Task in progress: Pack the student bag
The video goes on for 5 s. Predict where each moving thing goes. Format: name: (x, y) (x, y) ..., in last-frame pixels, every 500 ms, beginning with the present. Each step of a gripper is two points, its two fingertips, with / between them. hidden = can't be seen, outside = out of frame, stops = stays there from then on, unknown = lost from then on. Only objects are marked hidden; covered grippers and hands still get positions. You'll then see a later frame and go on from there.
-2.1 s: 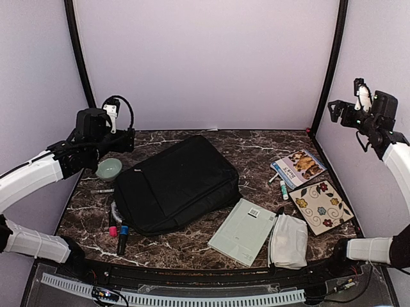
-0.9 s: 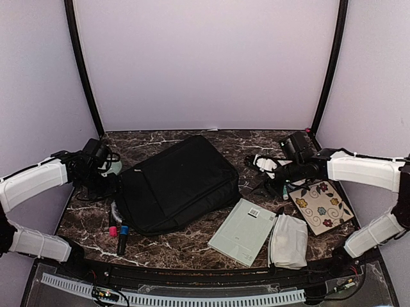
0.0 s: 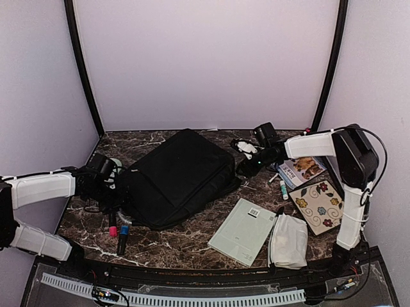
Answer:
black backpack: (179, 179) (198, 179) (204, 190) (206, 189) (201, 186) (189, 178) (189, 178) (189, 178) (189, 177) (188, 168) (188, 161)
robot's left gripper: (119, 209)/(136, 203) (159, 211)/(175, 208) (157, 202)/(173, 211) (154, 203)/(168, 214) (149, 210)/(159, 220) (161, 201)/(169, 217) (190, 203)/(198, 218) (201, 208)/(207, 225) (181, 211)/(183, 225) (194, 188)/(201, 199) (196, 194)/(212, 203)
robot's right gripper: (237, 172)/(245, 164) (246, 153)/(256, 146) (257, 155)/(267, 146) (265, 175)/(271, 167) (259, 181)/(264, 175) (240, 154)/(248, 148) (267, 173)/(272, 164) (278, 203)/(281, 192) (269, 202)/(272, 192) (271, 213)/(274, 197) (271, 227)/(269, 202)

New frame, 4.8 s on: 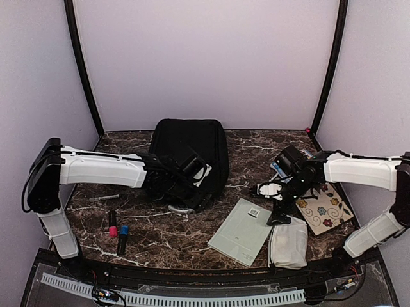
pale green notebook with barcode: (243, 232) (243, 232) (231, 228) (229, 220) (229, 220) (229, 220) (229, 220) (229, 220) (229, 218) (226, 215) (225, 212)
white zippered pouch: (288, 241) (288, 241) (274, 234) (272, 210) (274, 210) stops
robot's left gripper: (193, 191)/(208, 203) (203, 211)/(219, 215) (204, 224)/(218, 223) (201, 225)/(215, 224) (197, 224)/(211, 223) (192, 222)/(207, 218) (191, 220)/(205, 212) (198, 216)/(211, 207) (202, 213)/(214, 206) (202, 205)/(213, 201) (204, 199)/(211, 196)
robot's right gripper: (269, 224)/(269, 200) (275, 233)/(269, 208) (260, 222)/(261, 197) (250, 201)/(260, 181) (260, 205)/(270, 184) (241, 206)/(249, 193) (239, 213)/(250, 202) (234, 214)/(241, 206) stops

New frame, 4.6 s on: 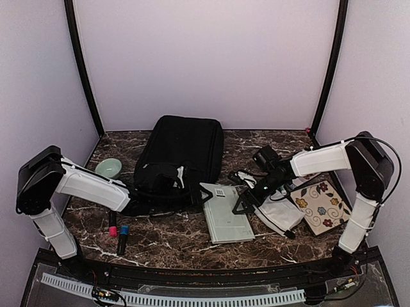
pale green notebook with barcode: (225, 214) (225, 211) (225, 208) (220, 209) (221, 212) (223, 213) (226, 212) (228, 212) (221, 172) (226, 153) (228, 151)
robot's left gripper: (202, 200)/(212, 195) (205, 198)/(209, 196) (208, 189)/(211, 188) (209, 189)/(211, 191) (211, 192)/(212, 195) (209, 191)/(213, 200) (212, 200)/(216, 209) (218, 202)/(219, 204) (208, 163)/(210, 164) (209, 141)/(210, 140) (211, 143)/(211, 142)
robot's right gripper: (234, 212)/(241, 205) (235, 213)/(242, 206) (241, 201)/(249, 192) (247, 189)/(244, 179) (241, 204)/(237, 198) (242, 201)/(240, 199) (242, 199)/(240, 197) (243, 189)/(240, 183) (266, 130)/(266, 120) (258, 145)/(258, 144) (246, 162)/(244, 163)

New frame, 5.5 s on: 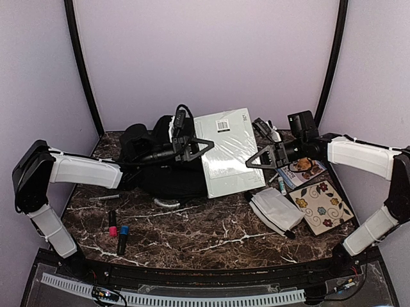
black backpack: (181, 158) (181, 158) (181, 158) (181, 158) (183, 158) (187, 157) (191, 157) (193, 156) (193, 155) (190, 159) (188, 161)
pale green notebook with barcode: (229, 153) (249, 160) (254, 170) (258, 169) (258, 160) (255, 145) (252, 166) (243, 193) (216, 183) (207, 188) (201, 178)
robot's left gripper: (212, 145)/(212, 144) (194, 153)/(202, 152) (166, 173)/(175, 184) (165, 182)/(169, 193) (174, 189)/(174, 189) (186, 160)/(186, 160) (196, 151)/(196, 151) (202, 149)/(202, 149) (204, 140)/(204, 141) (202, 148)/(203, 149) (201, 156)/(201, 156)
robot's right gripper: (247, 165)/(246, 165) (262, 170)/(262, 170) (269, 182)/(269, 181) (272, 181)/(272, 180) (272, 182)/(273, 181) (270, 150)/(271, 150) (266, 174)/(266, 175) (261, 200)/(262, 202) (228, 184)/(230, 186) (219, 187)/(221, 190) (211, 176)/(212, 180)

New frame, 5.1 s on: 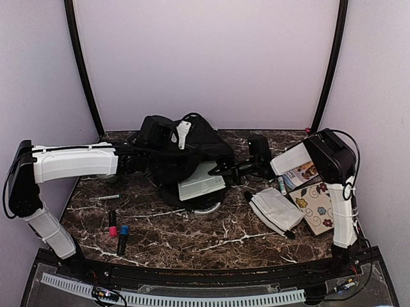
black backpack: (188, 162) (182, 170) (178, 173) (176, 172) (175, 171) (174, 171) (176, 172) (187, 179) (192, 180) (205, 176) (209, 176)
pale green notebook with barcode: (200, 177) (192, 180) (198, 187) (203, 192) (205, 194) (206, 195) (203, 195) (193, 192) (201, 194) (210, 195) (211, 197)
robot's left gripper: (202, 156)/(202, 156) (202, 156)/(202, 156) (199, 168)/(199, 168) (198, 175)/(198, 175) (197, 174)/(197, 174) (199, 173)/(199, 173) (200, 177)/(200, 177) (212, 163)/(212, 163) (210, 175)/(210, 175) (205, 171)/(205, 171) (205, 168)/(205, 168)
robot's right gripper: (210, 175)/(211, 178) (201, 176)/(203, 180) (210, 182)/(212, 186) (216, 188)/(218, 192) (213, 189)/(216, 194) (214, 190)/(220, 193) (210, 186)/(212, 188) (198, 182)/(200, 185) (202, 187)/(213, 192) (216, 196)/(229, 196) (227, 207)/(232, 204)

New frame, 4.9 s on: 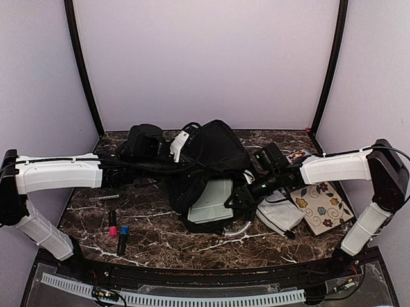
black backpack: (209, 176) (208, 178) (204, 180) stops
pale green notebook with barcode: (212, 196) (209, 202) (207, 202) (200, 201) (198, 200) (196, 193) (195, 191) (195, 191) (195, 191) hidden hidden
robot's left gripper: (204, 168)/(204, 168) (204, 166)/(204, 166) (201, 164)/(201, 164) (200, 165)/(200, 166) (200, 168)/(200, 168) (201, 171)/(201, 171) (200, 170)/(201, 170) (200, 170)/(200, 170) (200, 175)/(200, 175) (201, 189)/(201, 189) (214, 185)/(222, 190)
robot's right gripper: (225, 205)/(232, 202) (224, 219)/(229, 211) (230, 221)/(232, 204) (229, 224)/(227, 211) (211, 232)/(209, 216) (206, 221)/(205, 207) (205, 199)/(205, 188) (202, 199)/(204, 185) (215, 223)/(214, 204) (272, 175)/(279, 164) (308, 151)/(318, 150)

